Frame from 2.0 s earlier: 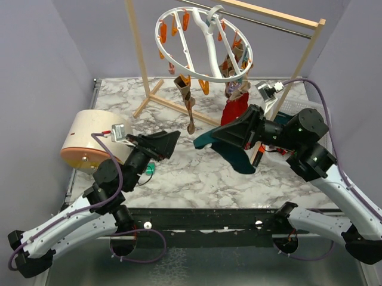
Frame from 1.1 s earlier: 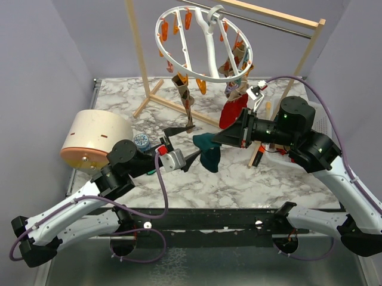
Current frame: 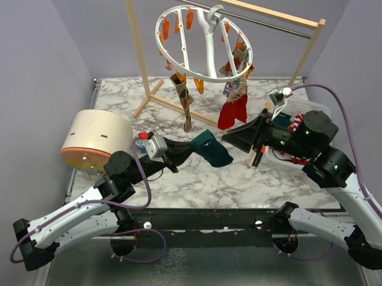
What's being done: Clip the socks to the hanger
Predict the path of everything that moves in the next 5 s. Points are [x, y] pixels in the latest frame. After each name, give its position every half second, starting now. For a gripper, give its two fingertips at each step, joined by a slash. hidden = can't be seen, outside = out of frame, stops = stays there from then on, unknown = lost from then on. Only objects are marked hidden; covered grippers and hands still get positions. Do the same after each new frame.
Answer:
dark teal sock: [211, 150] [201, 141] [202, 142] [202, 141] [204, 141] [207, 141] [210, 141] [210, 142] [208, 144] [206, 145] [203, 145]
robot's left gripper: [199, 143]/[199, 143] [198, 135]/[198, 135] [199, 134]/[199, 134] [201, 133]/[201, 133] [202, 131]/[202, 131] [188, 127]/[200, 139] [206, 129]/[215, 150] [209, 128]/[216, 147] [210, 131]/[213, 137] [206, 129]/[206, 129] [204, 128]/[204, 128]
robot's right gripper: [223, 135]/[227, 132] [209, 131]/[213, 127] [203, 121]/[207, 118] [198, 119]/[202, 117] [202, 118]/[202, 118] [214, 117]/[214, 117] [215, 126]/[215, 126] [215, 126]/[215, 126] [215, 126]/[215, 126] [218, 126]/[218, 126] [218, 126]/[220, 125]

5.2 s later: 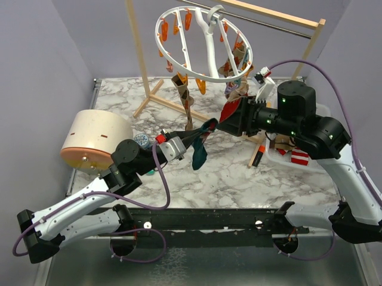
dark teal sock: [202, 145] [199, 148] [194, 147] [193, 147] [197, 145] [201, 143] [203, 142] stops
robot's left gripper: [204, 129]/[204, 129] [202, 134]/[202, 134] [195, 132]/[195, 132] [194, 131]/[194, 131] [200, 131]/[200, 131] [207, 128]/[207, 128] stops
robot's right gripper: [218, 126]/[226, 124] [239, 121]/[251, 116] [231, 99]/[245, 98] [232, 92]/[248, 94] [237, 107]/[259, 107] [232, 105]/[255, 105] [226, 96]/[246, 99] [222, 84]/[242, 88] [221, 83]/[239, 86] [226, 81]/[240, 84] [226, 82]/[240, 84]

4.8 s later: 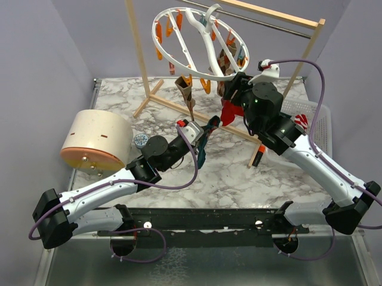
dark teal sock: [205, 140] [205, 140] [207, 135] [209, 130] [211, 124] [214, 118] [214, 116] [213, 114] [215, 114] [215, 115] [213, 118]
robot's left gripper: [210, 127]/[210, 127] [210, 127]/[210, 127] [210, 127]/[210, 127] [214, 121]/[214, 121] [214, 109]/[214, 109] [216, 102]/[216, 102] [216, 101]/[216, 101] [217, 98]/[217, 98] [218, 97]/[218, 97] [219, 96]/[219, 96] [221, 93]/[221, 93]
robot's right gripper: [227, 81]/[241, 84] [228, 81]/[239, 83] [230, 80]/[237, 82] [230, 81]/[236, 82] [230, 80]/[236, 81] [228, 81]/[234, 82] [228, 82]/[233, 82] [228, 82]/[233, 83] stops

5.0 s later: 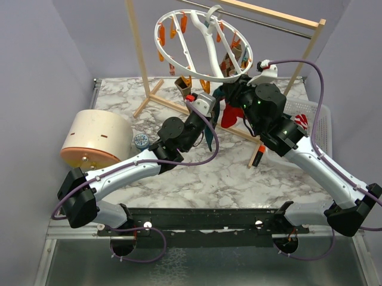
dark teal sock: [213, 118] [214, 117] [215, 116] [217, 116] [218, 115] [220, 114] [222, 112] [225, 110] [226, 108] stops
robot's left gripper: [221, 93]/[221, 93] [221, 93]/[221, 93] [221, 94]/[221, 94] [222, 94]/[222, 94] [222, 94]/[222, 94] [224, 96]/[225, 96] [226, 95]/[229, 97] [226, 95]/[230, 97] [222, 95]/[231, 100] [212, 93]/[228, 102] [209, 93]/[231, 107]
robot's right gripper: [225, 84]/[231, 85] [228, 84]/[233, 85] [227, 84]/[237, 86] [226, 85]/[243, 87] [225, 91]/[246, 91] [229, 105]/[248, 100] [233, 115]/[253, 109] [237, 121]/[258, 116] [234, 125]/[254, 118] [230, 129]/[249, 122] [228, 135]/[246, 129]

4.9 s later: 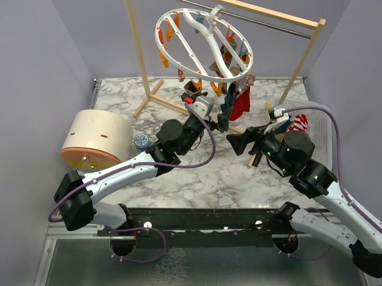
robot's left gripper: [209, 92]/[231, 106] [206, 95]/[229, 109] [202, 102]/[223, 120] [185, 120]/[205, 137] [180, 137]/[199, 150] [171, 135]/[191, 144] [171, 137]/[191, 145] [158, 137]/[180, 142] stops
robot's right gripper: [228, 135]/[246, 129] [228, 135]/[247, 128] [231, 133]/[251, 125] [244, 133]/[264, 127] [243, 135]/[260, 133] [249, 144]/[263, 146] [274, 137]/[285, 144] [292, 120]/[299, 130] [284, 113]/[291, 120] [278, 116]/[284, 121] [278, 122]/[281, 124]

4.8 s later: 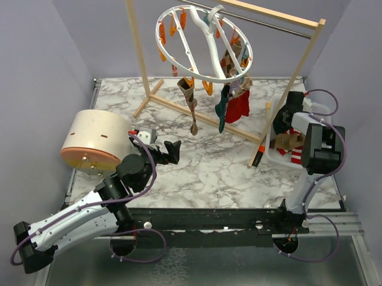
dark teal sock: [282, 122] [286, 116] [294, 112] [302, 113] [288, 118] [274, 124] [259, 130] [245, 135] [231, 141] [216, 147] [202, 153]
robot's left gripper: [157, 136]/[180, 141] [157, 135]/[179, 140] [154, 135]/[176, 140] [155, 136]/[177, 140] [172, 130]/[191, 143] [211, 123]/[222, 148] [219, 129]/[229, 155] [236, 132]/[246, 158] [237, 127]/[251, 148] [242, 139]/[242, 139] [207, 143]/[207, 143]
robot's right gripper: [277, 119]/[283, 124] [281, 121]/[281, 121] [299, 99]/[299, 99] [306, 103]/[306, 103] [267, 129]/[267, 129] [252, 136]/[252, 136] [253, 126]/[253, 126] [255, 121]/[255, 121] [255, 122]/[255, 122] [253, 123]/[256, 120] [243, 145]/[245, 135]

